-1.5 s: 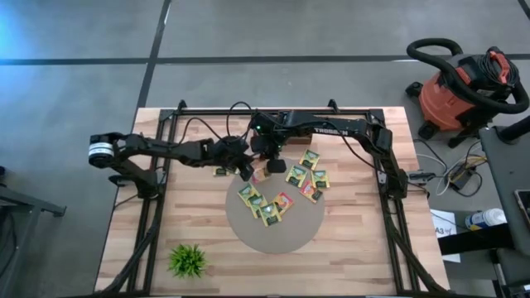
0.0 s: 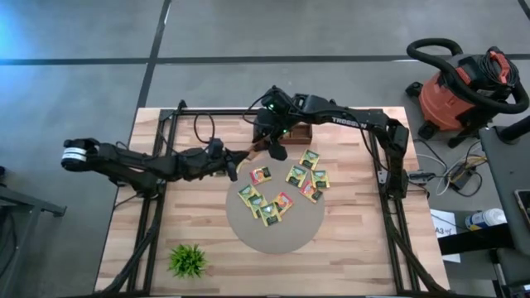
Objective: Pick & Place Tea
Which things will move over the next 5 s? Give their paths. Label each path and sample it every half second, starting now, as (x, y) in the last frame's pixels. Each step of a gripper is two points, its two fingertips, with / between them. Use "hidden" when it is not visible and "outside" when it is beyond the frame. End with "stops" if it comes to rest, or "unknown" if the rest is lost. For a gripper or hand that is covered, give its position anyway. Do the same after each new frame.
red and yellow tea packet: (255, 151) (258, 151) (260, 150) (263, 150) (268, 155) (272, 157) (275, 156) (277, 154) (279, 151) (277, 151) (274, 166)
robot's left gripper: (248, 152)/(248, 152) (249, 149)/(249, 150) (249, 154)/(250, 154) (249, 154)/(250, 155) (255, 151)/(260, 156) (267, 154)/(271, 160) (272, 158)/(272, 159) (271, 157)/(271, 157) (273, 155)/(273, 155) (272, 155)/(272, 155) (268, 153)/(269, 155)
robot's right gripper: (255, 151)/(253, 144) (255, 148)/(255, 148) (258, 149)/(258, 148) (265, 148)/(265, 148) (269, 153)/(269, 153) (274, 158)/(274, 158) (275, 159)/(275, 158) (281, 155)/(279, 147) (283, 152)/(282, 146) (284, 150)/(284, 150) (287, 146)/(287, 146)

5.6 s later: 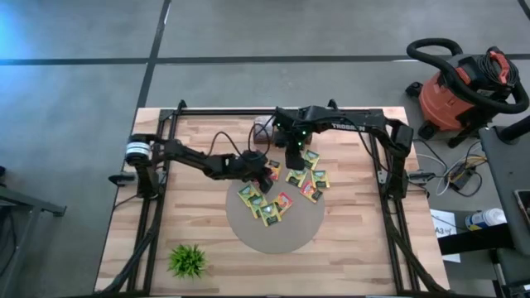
red and yellow tea packet: (273, 170) (272, 171) (272, 171) (272, 172) (274, 171) (275, 171) (276, 168) (277, 164) (278, 160) (280, 150) (283, 137)
robot's left gripper: (271, 171)/(272, 172) (267, 174)/(269, 176) (266, 173)/(267, 175) (267, 174)/(268, 176) (266, 173)/(268, 175) (268, 173)/(270, 175) (269, 173)/(270, 175) (269, 173)/(270, 174) (267, 165)/(269, 167) (261, 148)/(263, 150) (261, 145)/(263, 147)
robot's right gripper: (286, 163)/(286, 155) (280, 165)/(281, 157) (278, 167)/(280, 160) (277, 165)/(280, 159) (278, 166)/(282, 162) (277, 168)/(280, 165) (280, 167)/(282, 164) (281, 164)/(281, 163) (281, 158)/(281, 158) (291, 130)/(291, 130) (293, 117)/(293, 117)

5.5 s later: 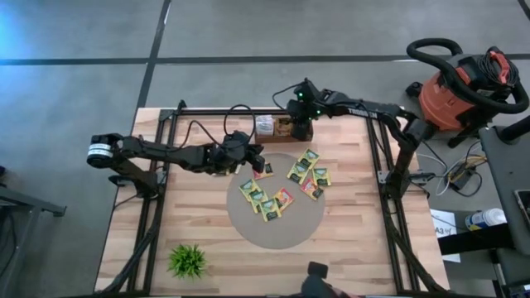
robot's left gripper: (261, 145)/(263, 147) (260, 146)/(262, 148) (260, 146)/(262, 147) (238, 144)/(241, 145) (229, 157)/(232, 158) (232, 160)/(234, 161) (226, 164)/(228, 166) (224, 157)/(227, 158) (223, 162)/(225, 162) (220, 163)/(222, 163) (221, 167)/(223, 167)
robot's right gripper: (289, 122)/(289, 122) (290, 130)/(290, 130) (290, 130)/(290, 130) (287, 119)/(289, 114) (273, 146)/(273, 139) (261, 163)/(263, 157) (250, 165)/(252, 160) (240, 163)/(241, 157) (239, 162)/(239, 157) (239, 160)/(239, 155) (238, 166)/(238, 160)

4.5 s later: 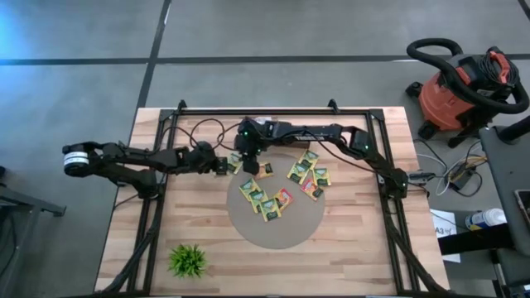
green and yellow tea packet: (234, 163) (234, 164) (230, 165) (229, 167) (231, 169) (230, 171) (227, 171) (227, 169) (227, 165) (222, 158) (220, 156)
robot's left gripper: (220, 163)/(222, 163) (221, 167)/(223, 167) (222, 164)/(224, 164) (220, 161)/(222, 161) (225, 164)/(227, 164) (227, 165)/(229, 165) (223, 168)/(225, 168) (224, 166)/(225, 166) (224, 159)/(224, 159) (213, 151)/(213, 151) (212, 150)/(212, 150)
robot's right gripper: (239, 160)/(239, 155) (238, 166)/(238, 160) (238, 168)/(238, 163) (234, 166)/(234, 161) (241, 170)/(241, 164) (239, 171)/(239, 165) (235, 171)/(235, 165) (234, 170)/(235, 165) (229, 158)/(229, 152) (233, 143)/(234, 136) (234, 142)/(235, 135)

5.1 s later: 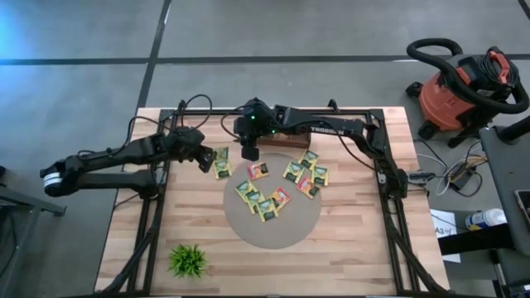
green and yellow tea packet: (220, 156) (215, 158) (211, 161) (212, 161) (215, 161) (221, 158) (229, 154) (234, 149) (235, 148) (234, 141) (226, 130)
robot's left gripper: (212, 150)/(212, 150) (208, 154)/(208, 154) (203, 159)/(203, 159) (204, 159)/(204, 159) (208, 157)/(208, 157) (213, 153)/(213, 153) (226, 149)/(226, 149) (234, 143)/(234, 143) (233, 144)/(233, 144) (223, 134)/(223, 134) (207, 130)/(208, 131)
robot's right gripper: (235, 140)/(235, 133) (244, 115)/(246, 109) (258, 93)/(260, 88) (260, 89)/(263, 84) (247, 112)/(248, 106) (237, 146)/(236, 138) (235, 154)/(235, 143) (236, 153)/(236, 145) (237, 147)/(237, 147) (240, 145)/(240, 145) (225, 127)/(225, 127)

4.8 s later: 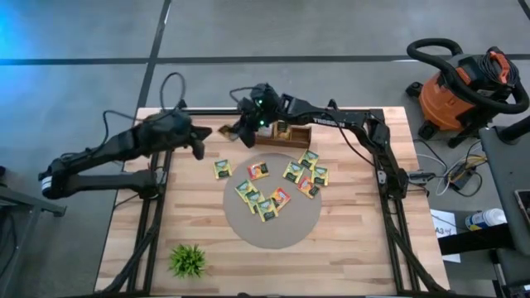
green and yellow tea packet: (229, 132) (223, 126) (222, 126) (222, 126) (223, 127) (228, 139) (242, 142) (258, 138) stops
robot's left gripper: (210, 129)/(211, 130) (208, 131)/(209, 132) (212, 126)/(214, 128) (217, 128)/(219, 129) (220, 129)/(220, 129) (223, 140)/(223, 140) (239, 142)/(239, 142) (255, 139)/(255, 139) stops
robot's right gripper: (229, 130)/(229, 130) (222, 123)/(222, 123) (222, 124)/(222, 124) (222, 123)/(222, 123) (224, 125)/(224, 122) (250, 135)/(250, 126) (253, 136)/(253, 128) (261, 139)/(260, 131) (263, 136)/(263, 134) stops

